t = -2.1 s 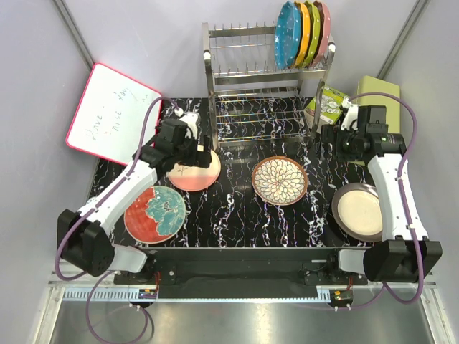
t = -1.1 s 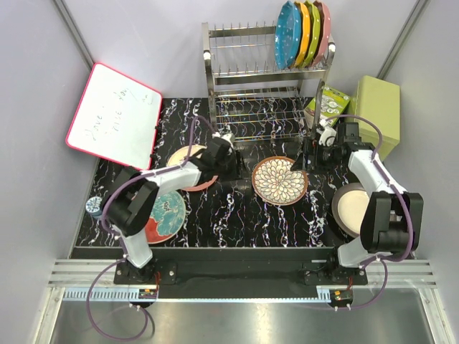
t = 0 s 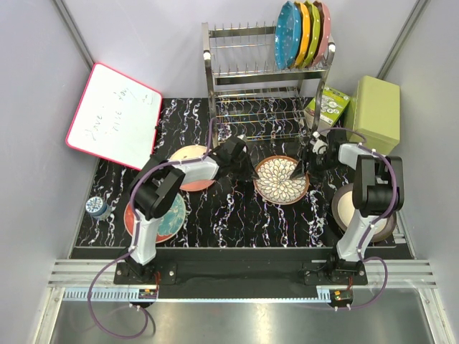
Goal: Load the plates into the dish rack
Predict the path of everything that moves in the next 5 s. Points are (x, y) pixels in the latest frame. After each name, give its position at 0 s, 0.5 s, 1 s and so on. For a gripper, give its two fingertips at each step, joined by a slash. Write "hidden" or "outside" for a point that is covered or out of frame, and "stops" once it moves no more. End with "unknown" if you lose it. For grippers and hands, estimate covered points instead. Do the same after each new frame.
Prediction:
brown-rimmed floral plate: (281, 180) (279, 180) (277, 167) (278, 113) (266, 48) (238, 1) hidden hidden (279, 14) (280, 15) (273, 18)
robot's left gripper: (258, 177)/(258, 177) (256, 177)/(256, 177) (233, 164)/(245, 165) (179, 127)/(199, 132) (175, 134)/(195, 139) (174, 140)/(195, 145) (159, 146)/(181, 149) (151, 154)/(174, 156) (155, 157)/(178, 158) stops
robot's right gripper: (290, 178)/(299, 182) (299, 181)/(299, 181) (298, 171)/(298, 171) (314, 111)/(314, 111) (301, 43)/(301, 43) outside (296, 3)/(296, 3) (291, 24)/(291, 24) (289, 30)/(289, 30) (292, 26)/(292, 26) (285, 33)/(285, 33)

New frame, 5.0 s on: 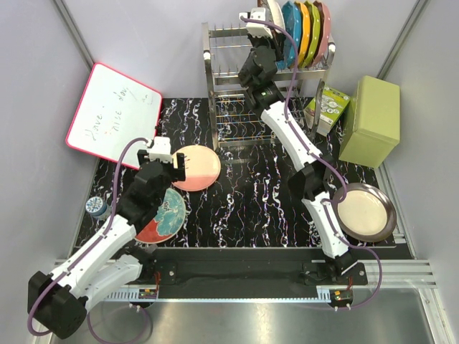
brown-rimmed floral plate: (273, 18) (275, 20) (277, 23) (280, 30) stops
robot's left gripper: (157, 158)/(181, 160) (158, 159)/(181, 160) (158, 159)/(182, 161) (159, 159)/(183, 161) (154, 145)/(181, 149) (152, 149)/(177, 153) (158, 163)/(177, 166) (162, 185)/(162, 186) (137, 194)/(154, 201) (119, 214)/(139, 214) (125, 215)/(143, 216)
robot's right gripper: (285, 33)/(285, 33) (287, 30)/(287, 30) (287, 32)/(287, 32) (288, 27)/(291, 28) (287, 16)/(295, 17) (275, 97)/(301, 86) (261, 174)/(284, 167) (260, 181)/(281, 176) (258, 180)/(278, 175) (257, 179)/(277, 173) (256, 185)/(275, 181)

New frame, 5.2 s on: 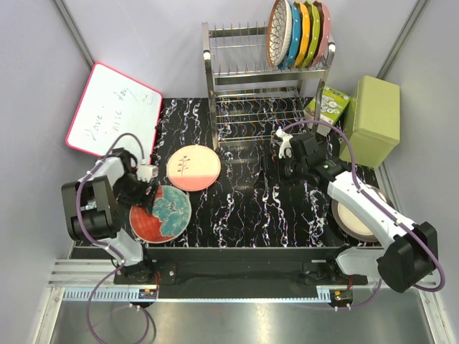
red and teal plate: (160, 214) (178, 217) (181, 219) (200, 220) (208, 223) (208, 223) (207, 223) (207, 223) (204, 223) (214, 212) (226, 177)
robot's left gripper: (135, 210)/(151, 214) (154, 203)/(168, 211) (152, 220)/(162, 224) (177, 208)/(186, 211) (177, 207)/(197, 204) (192, 228)/(209, 215) (177, 206)/(197, 196) (174, 233)/(194, 221) (178, 234)/(198, 222) (180, 230)/(199, 219) (131, 119)/(159, 117)
robot's right gripper: (255, 186)/(275, 183) (259, 182)/(278, 182) (261, 186)/(279, 187) (258, 192)/(276, 197) (240, 211)/(256, 217) (227, 210)/(240, 219) (224, 211)/(237, 219) (218, 212)/(229, 219) (218, 215)/(223, 219) (224, 217)/(224, 217) (252, 178)/(252, 178)

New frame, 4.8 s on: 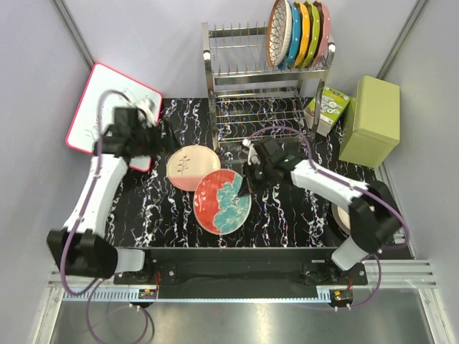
red and teal plate: (222, 201) (234, 123) (234, 16) hidden hidden hidden (262, 14) (264, 16) (271, 19) (273, 26) (272, 30)
robot's left gripper: (157, 151)/(180, 147) (121, 128)/(149, 125) (114, 141)/(141, 132) (114, 154)/(140, 142) (118, 157)/(142, 145) (121, 159)/(145, 147) (122, 160)/(147, 148) (125, 160)/(149, 149) (127, 161)/(151, 150) (138, 154)/(164, 152) (166, 142)/(171, 143)
robot's right gripper: (241, 195)/(241, 195) (257, 118)/(257, 118) (257, 26)/(257, 26) (276, 12)/(276, 12) (289, 21)/(289, 21) (285, 29)/(285, 29) (276, 41)/(276, 41) (278, 42)/(278, 42) (274, 38)/(280, 38) (273, 33)/(283, 34) (276, 95)/(309, 90)

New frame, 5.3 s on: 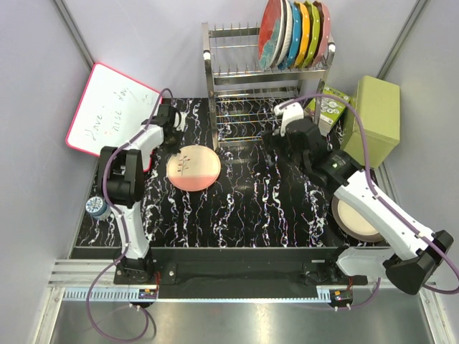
cream and pink plate: (194, 168) (194, 168) (194, 171) (199, 183) (211, 202) (216, 206) (222, 204) (231, 198) (235, 194) (241, 190) (245, 159)
robot's left gripper: (176, 154)/(176, 154) (185, 143)/(185, 143) (185, 149)/(185, 149) (186, 164)/(186, 164) (177, 188)/(191, 187) (182, 211)/(193, 203) (199, 209)/(207, 203) (207, 203)/(213, 199) (206, 208)/(213, 203) (206, 207)/(212, 203) (169, 165)/(180, 163)
robot's right gripper: (270, 149)/(296, 139) (270, 164)/(296, 154) (267, 167)/(292, 158) (266, 173)/(290, 164) (273, 172)/(297, 168) (260, 189)/(279, 194) (249, 193)/(261, 205) (237, 192)/(245, 201) (244, 190)/(252, 199) (252, 189)/(253, 190) (267, 152)/(269, 152)

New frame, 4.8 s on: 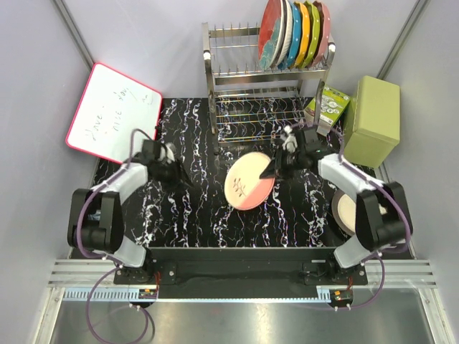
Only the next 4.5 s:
cream and pink plate: (250, 181) (236, 110) (242, 24) (258, 13) (257, 15) (254, 18) (257, 21) (257, 24) (258, 30) (261, 34)
robot's left gripper: (185, 190)/(193, 186) (156, 154)/(171, 154) (151, 163)/(173, 161) (147, 169)/(170, 165) (148, 170)/(171, 166) (148, 170)/(171, 165) (149, 170)/(172, 165) (151, 171)/(173, 166) (151, 171)/(173, 166) (132, 153)/(156, 146)
robot's right gripper: (262, 177)/(263, 178) (254, 110)/(256, 109) (252, 30)/(255, 29) (264, 11)/(268, 10) (261, 22)/(264, 22) (257, 30)/(260, 29) (262, 31)/(265, 30) (259, 39)/(262, 39) (251, 33)/(270, 31) (288, 34)/(313, 31)

